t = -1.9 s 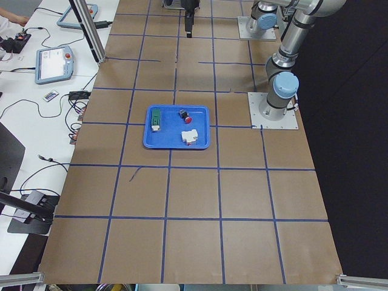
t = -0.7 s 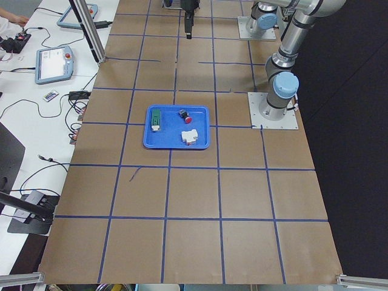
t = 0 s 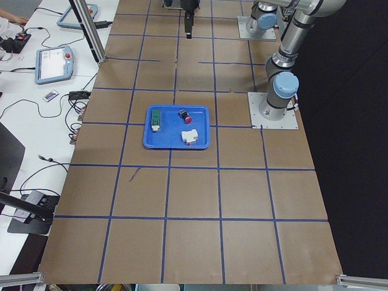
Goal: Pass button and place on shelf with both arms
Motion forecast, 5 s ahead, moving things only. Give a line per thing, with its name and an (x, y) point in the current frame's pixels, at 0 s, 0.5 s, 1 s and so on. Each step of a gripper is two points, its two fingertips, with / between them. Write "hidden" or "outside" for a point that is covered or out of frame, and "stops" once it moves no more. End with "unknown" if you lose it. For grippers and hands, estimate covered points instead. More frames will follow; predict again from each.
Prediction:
red and black push button: (185, 116) (185, 116) (185, 116) (185, 116) (185, 116) (185, 116) (185, 116) (183, 109) (180, 98) (178, 89) hidden
black two-finger gripper: (189, 38)/(189, 34) (188, 44)/(188, 39) (187, 51)/(186, 45) (173, 91)/(176, 84) (173, 109)/(181, 103) (174, 121)/(186, 115) (178, 122)/(191, 114) (178, 115)/(189, 107) (175, 103)/(184, 98) (173, 89)/(179, 85) (176, 60)/(181, 57)

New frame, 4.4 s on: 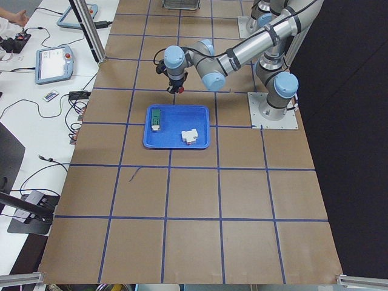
red and black push button: (178, 89) hidden hidden hidden hidden hidden hidden (186, 2) (186, 2) hidden hidden
black two-finger gripper: (173, 93)/(179, 89) (175, 64)/(181, 61) (178, 35)/(183, 33) (180, 12)/(185, 10) (182, 5)/(188, 4) stops

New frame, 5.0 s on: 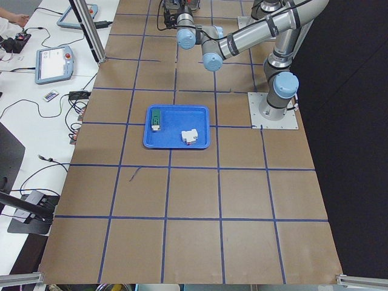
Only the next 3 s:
black two-finger gripper: (181, 2)/(187, 2) (179, 20)/(183, 19) (177, 38)/(180, 35) (175, 57)/(176, 52) (177, 53)/(178, 48) (180, 48)/(180, 43) (182, 44)/(182, 38)

